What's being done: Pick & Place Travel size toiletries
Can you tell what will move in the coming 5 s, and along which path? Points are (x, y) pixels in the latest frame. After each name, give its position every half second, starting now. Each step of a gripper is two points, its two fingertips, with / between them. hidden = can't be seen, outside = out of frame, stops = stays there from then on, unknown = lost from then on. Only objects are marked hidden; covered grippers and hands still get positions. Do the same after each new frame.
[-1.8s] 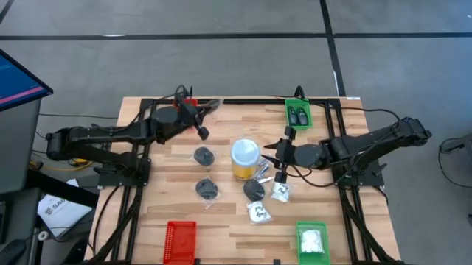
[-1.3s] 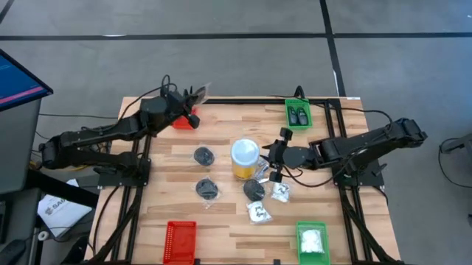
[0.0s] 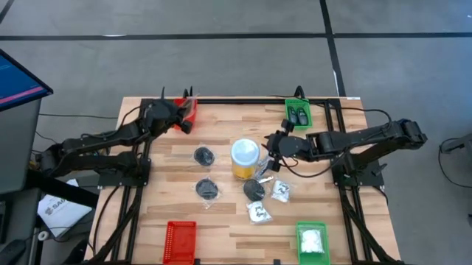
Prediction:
robot's left gripper: (184, 107)/(185, 108) (183, 109)/(184, 109) (183, 105)/(184, 105) (184, 105)/(186, 105) (183, 104)/(188, 106) (181, 102)/(188, 104) (190, 100)/(196, 104) (208, 135)/(210, 141) (205, 143)/(208, 149) (201, 140)/(205, 146) (200, 140)/(204, 145)

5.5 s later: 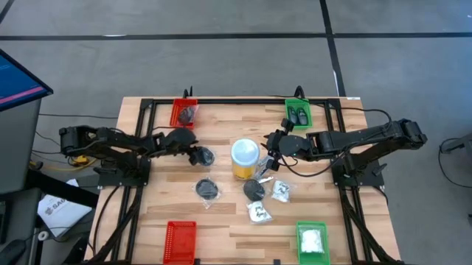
black round item in plastic bag: (204, 156) (204, 156) (206, 155) (206, 156) (206, 153) (203, 142) (191, 122) (187, 116) (187, 113) stops
robot's left gripper: (198, 142)/(202, 146) (198, 142)/(202, 147) (202, 142)/(206, 147) (206, 147)/(206, 148) (208, 143)/(208, 143) (200, 131)/(200, 131) (185, 113)/(185, 113) (174, 104)/(174, 104) (176, 103)/(176, 103) (178, 102)/(178, 102) (179, 101)/(179, 101)

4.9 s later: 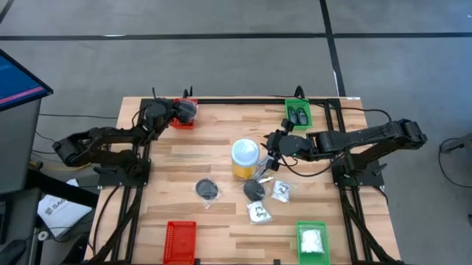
robot's left gripper: (179, 101)/(179, 101) (178, 100)/(180, 101) (194, 109)/(197, 111) (210, 137)/(211, 140) (210, 167)/(209, 171) (208, 174)/(208, 178) (209, 175)/(209, 180) (209, 173)/(209, 181) (209, 175)/(209, 183) (208, 178)/(208, 183) (208, 182)/(208, 182)

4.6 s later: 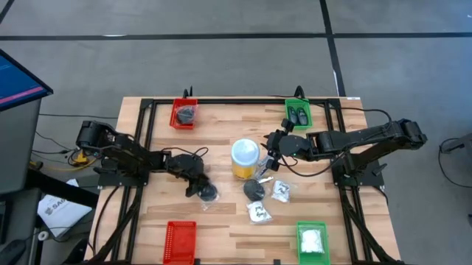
black round item in plastic bag: (207, 193) (208, 191) (205, 169) (202, 147) (198, 133) (193, 124) (188, 114) stops
robot's left gripper: (208, 180)/(208, 184) (208, 182)/(208, 182) (213, 171)/(213, 171) (202, 142)/(202, 142) (184, 118)/(184, 118) (178, 108)/(178, 108) (177, 107)/(177, 107) (178, 107)/(178, 107) (175, 106)/(176, 106) (173, 104)/(179, 106) (187, 108)/(191, 111)

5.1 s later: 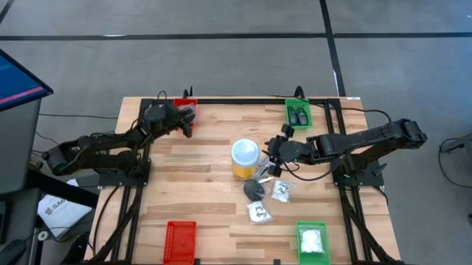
robot's left gripper: (191, 111)/(195, 114) (202, 124)/(205, 129) stops
robot's right gripper: (262, 150)/(264, 144) (273, 161)/(275, 155) (270, 160)/(271, 155) (264, 164)/(265, 158) (263, 165)/(263, 160) (264, 160)/(265, 155) (265, 158)/(266, 153) (265, 155)/(266, 150) (265, 153)/(266, 148) (266, 149)/(267, 144) (266, 151)/(268, 143)

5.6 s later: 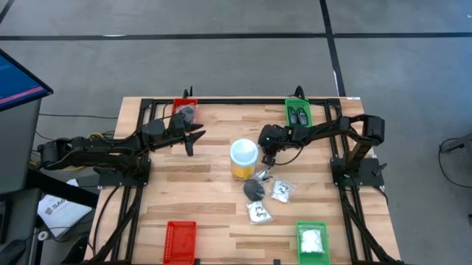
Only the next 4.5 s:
silver nail clipper: hidden hidden hidden hidden (234, 123) (220, 140) (218, 146) (217, 151) (215, 151) (212, 151)
robot's left gripper: (204, 126)/(206, 131) (204, 126)/(206, 131) (204, 126)/(206, 131) (204, 126)/(206, 131) (206, 126)/(207, 131) (205, 135)/(205, 141) (211, 141)/(210, 150) (220, 145)/(219, 158) stops
robot's right gripper: (266, 150)/(267, 147) (265, 148)/(265, 146) (261, 141)/(262, 139) (252, 118)/(253, 116) (236, 124)/(236, 122) (223, 142)/(223, 139) (216, 150)/(216, 147) (221, 154)/(221, 151) (218, 154)/(218, 151) (216, 153)/(216, 150)

